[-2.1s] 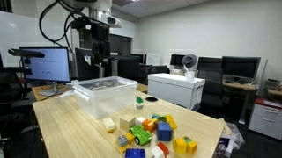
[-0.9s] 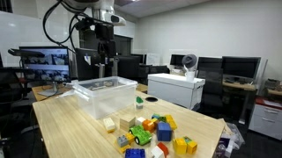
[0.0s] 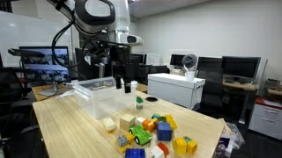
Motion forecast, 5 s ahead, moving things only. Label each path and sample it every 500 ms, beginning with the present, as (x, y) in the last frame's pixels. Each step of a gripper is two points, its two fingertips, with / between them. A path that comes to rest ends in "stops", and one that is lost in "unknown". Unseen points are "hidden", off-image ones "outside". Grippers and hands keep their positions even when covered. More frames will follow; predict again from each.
wooden cube: (127, 122) (127, 122) (127, 122) (128, 122) (130, 118) (127, 84) (108, 71) (107, 101) (107, 103) stops
gripper: (128, 93)/(120, 89) (131, 112)/(122, 106) (132, 121)/(123, 115) (136, 122)/(128, 117) (137, 120)/(131, 116) (137, 76)/(131, 75) (112, 67)/(106, 65) (112, 69)/(103, 67) (129, 79)/(119, 77) (138, 104)/(127, 100) (146, 116)/(134, 110)

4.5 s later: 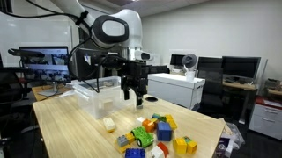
orange and white block: (145, 124) (145, 124) (145, 124) (145, 124) (144, 123) (138, 102) (132, 73) (105, 70) (102, 87) (104, 93) (106, 97)
gripper: (139, 106)/(128, 101) (147, 116)/(135, 110) (152, 122)/(140, 116) (149, 125)/(137, 119) (148, 127)/(138, 122) (150, 120)/(139, 115) (138, 74)/(128, 73) (110, 71)/(100, 68) (109, 78)/(97, 76) (117, 74)/(105, 72) (138, 83)/(125, 81)

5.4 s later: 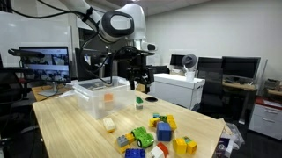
blue cube: (164, 131) (164, 131) (164, 131) (164, 131) (164, 131) (162, 132) (159, 133) (155, 132) (155, 96) (127, 90) (103, 86)
gripper: (147, 92)/(134, 90) (139, 103)/(125, 99) (150, 109)/(137, 105) (160, 119)/(146, 113) (169, 126)/(156, 120) (176, 134)/(162, 127) (174, 140)/(161, 132) (163, 136)/(154, 130) (160, 96)/(153, 94) (127, 72)/(121, 70) (110, 80)/(102, 77)

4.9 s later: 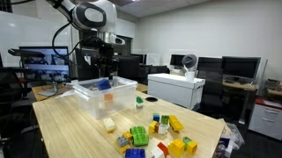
blue cube: (103, 85) (101, 94) (99, 102) (99, 106) stops
yellow block: (176, 147) (176, 147) (176, 147) (176, 147) (176, 147) (176, 147) (174, 141) (169, 103) (137, 76) (105, 82) (101, 102)
gripper: (110, 80)/(102, 77) (117, 76)/(107, 73) (140, 80)/(129, 77) (157, 107)/(144, 102) (172, 128)/(158, 120) (179, 142)/(165, 132) (182, 152)/(170, 144) (174, 105)/(167, 102) (139, 76)/(133, 75) (109, 74)/(102, 73) (131, 70)/(120, 68)

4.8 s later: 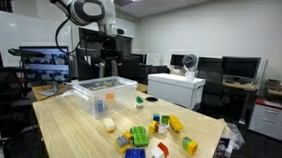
orange and white block: (108, 97) (108, 97) (108, 97) (108, 97) (108, 97) (108, 97) (108, 97) (108, 97) (108, 97) (108, 97) (117, 98)
yellow, brown and white brick stack: (158, 127) (158, 127) (158, 127) (159, 127) (159, 126) (157, 125) (156, 123) (157, 121) (150, 96) (123, 73) (105, 93)
gripper: (118, 70)/(108, 68) (150, 83)/(138, 81) (161, 119)/(147, 113) (162, 129)/(148, 123) (168, 131)/(154, 126) (161, 126)/(148, 122) (163, 129)/(150, 124) (164, 125)/(156, 123) (159, 99)/(154, 99) (127, 72)/(123, 72) (109, 71)/(101, 70)

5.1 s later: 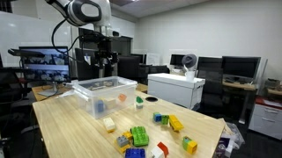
red and white block: (159, 151) (159, 151) (159, 151) (159, 151) (159, 151) (157, 151) (152, 117) (128, 74) (101, 76) (103, 84) (106, 91)
gripper: (112, 71)/(102, 70) (132, 79)/(119, 78) (149, 104)/(135, 101) (159, 134)/(147, 125) outside/(160, 148) outside/(164, 152) (161, 122)/(157, 119) (135, 76)/(131, 76) (107, 76)/(103, 75) (120, 74)/(110, 72) (158, 88)/(146, 85)

